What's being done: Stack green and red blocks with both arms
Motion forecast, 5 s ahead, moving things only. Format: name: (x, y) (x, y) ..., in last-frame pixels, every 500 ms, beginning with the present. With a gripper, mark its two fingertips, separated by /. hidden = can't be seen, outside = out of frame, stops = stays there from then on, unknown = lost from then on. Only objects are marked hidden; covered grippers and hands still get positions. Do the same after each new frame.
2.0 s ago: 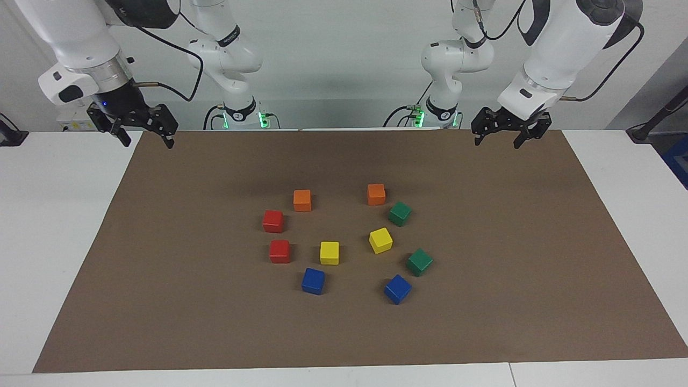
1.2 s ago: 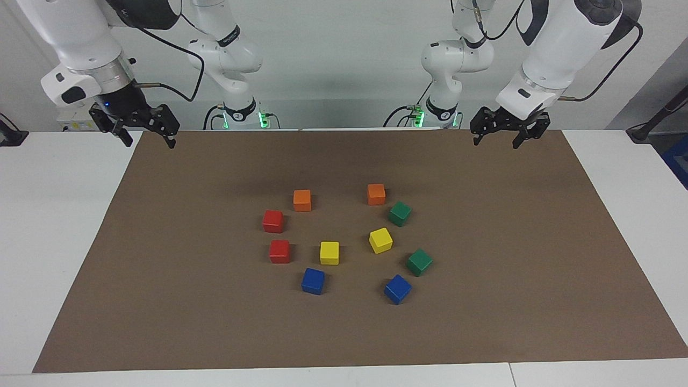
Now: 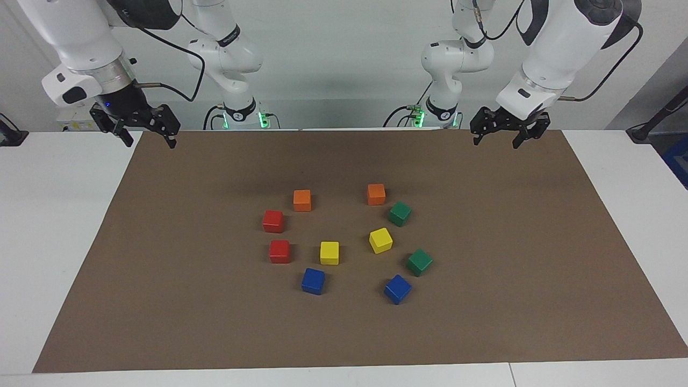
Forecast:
robot's left gripper: (478, 142)/(514, 145) (478, 142)/(514, 145) (477, 146)/(511, 143) (455, 159)/(485, 149) (448, 164)/(478, 154) (419, 182)/(446, 170) (400, 207)/(424, 193) (396, 215)/(418, 200) (393, 222)/(414, 206) (393, 223)/(413, 207) (393, 220)/(406, 210)
robot's right gripper: (132, 144)/(172, 145) (132, 143)/(172, 145) (133, 143)/(173, 144) (134, 143)/(174, 145) (144, 162)/(182, 163) (189, 186)/(224, 188) (218, 200)/(252, 201) (239, 212)/(271, 215) (249, 220)/(280, 222) (259, 211)/(288, 213) (257, 213)/(286, 215)

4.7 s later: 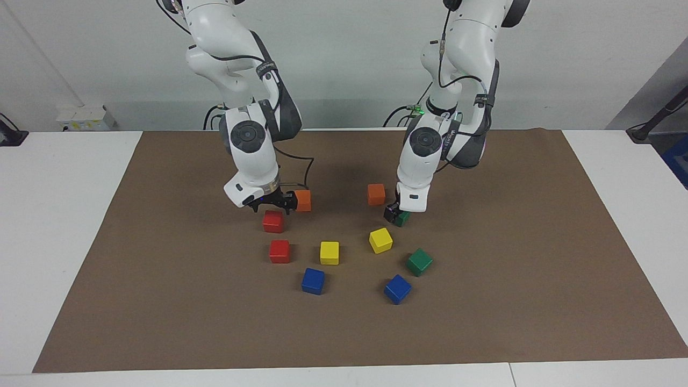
red block: (273, 221) (273, 221) (273, 221) (273, 221) (273, 222) (272, 222) (259, 218) (215, 220) (193, 227) (200, 232) (202, 232)
green block: (400, 215) (406, 216) (425, 214) (475, 216) (514, 221) (514, 232) stops
robot's left gripper: (393, 222)/(411, 208) (393, 220)/(404, 210) (416, 219)/(430, 211) (469, 216)/(485, 212) (507, 220)/(524, 218) (507, 232)/(523, 231) (506, 235)/(523, 234) (502, 234)/(529, 233) (501, 231)/(528, 225) (461, 238)/(482, 222) (425, 244)/(444, 226)
robot's right gripper: (257, 210)/(287, 213) (256, 214)/(285, 217) (256, 215)/(285, 217) (256, 215)/(285, 217) (257, 218)/(286, 220) (261, 220)/(283, 222) (255, 216)/(272, 217) (197, 216)/(215, 215) (188, 226)/(206, 224) (194, 232)/(212, 230) (195, 232)/(213, 230)

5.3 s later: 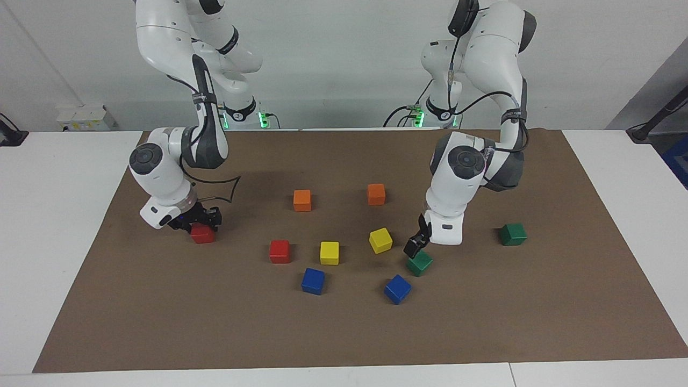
red block: (279, 252) (279, 252) (279, 252) (279, 252) (279, 252) (279, 252) (279, 252) (278, 253) (277, 253) (274, 254) (252, 247)
green block: (419, 261) (419, 261) (419, 261) (419, 261) (419, 261) (419, 261) (430, 259) (474, 246) (511, 234) (526, 230) (530, 227)
robot's left gripper: (413, 257)/(433, 239) (417, 268)/(438, 249) (411, 269)/(431, 251) (412, 271)/(432, 253) (410, 273)/(431, 255) (413, 274)/(431, 258) (418, 271)/(430, 261) (470, 249)/(487, 242) (520, 236)/(538, 233) (523, 234)/(541, 234) (518, 229)/(535, 229)
robot's right gripper: (192, 232)/(215, 229) (178, 220)/(210, 217) (206, 211)/(240, 209) (228, 220)/(262, 218) (249, 239)/(282, 237) (262, 251)/(294, 249) (263, 254)/(295, 252) (261, 251)/(291, 250) (264, 252)/(294, 251) (268, 254)/(285, 253) (247, 247)/(265, 247)

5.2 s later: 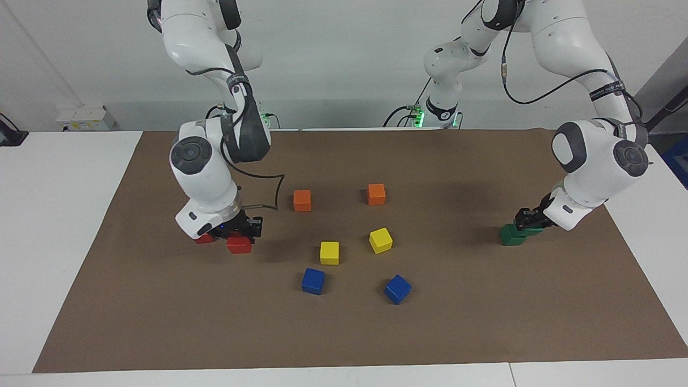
red block: (239, 243) (208, 237) (198, 231) (194, 228) (190, 228) (192, 226) (193, 221) stops
robot's left gripper: (521, 228)/(538, 228) (517, 231)/(534, 231) (516, 230)/(533, 230) (516, 230)/(533, 230) (515, 230)/(531, 230) (515, 230)/(531, 230) (515, 230)/(532, 230) (515, 231)/(532, 231) (514, 231)/(532, 231) (510, 229)/(539, 229) (518, 219)/(548, 218)
robot's right gripper: (232, 241)/(251, 241) (191, 239)/(211, 236) (194, 231)/(212, 228) (189, 225)/(207, 223) (185, 229)/(204, 226) (187, 227)/(205, 224) (189, 222)/(207, 219) stops

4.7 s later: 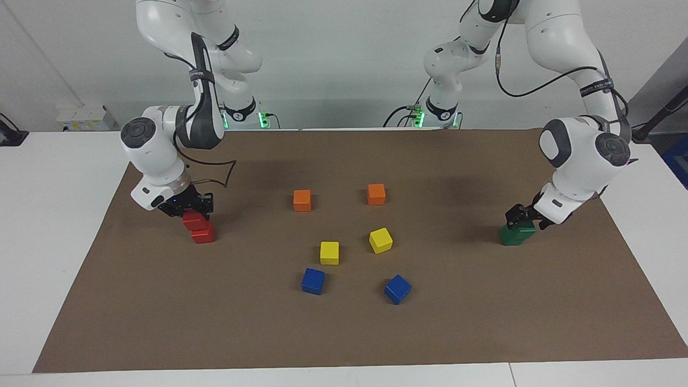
robot's left gripper: (512, 227)/(542, 227) (522, 211)/(554, 210) (530, 173)/(565, 171) (518, 151)/(553, 151) (517, 143)/(554, 143) (512, 149)/(548, 150) (513, 149)/(550, 150) (511, 147)/(548, 149) stops
robot's right gripper: (189, 220)/(207, 218) (189, 222)/(207, 220) (190, 223)/(207, 221) (190, 223)/(208, 221) (190, 224)/(208, 222) (190, 224)/(208, 222) (183, 224)/(214, 220) (181, 224)/(212, 221) (163, 218)/(198, 214) (137, 179)/(178, 176) (140, 144)/(180, 141)

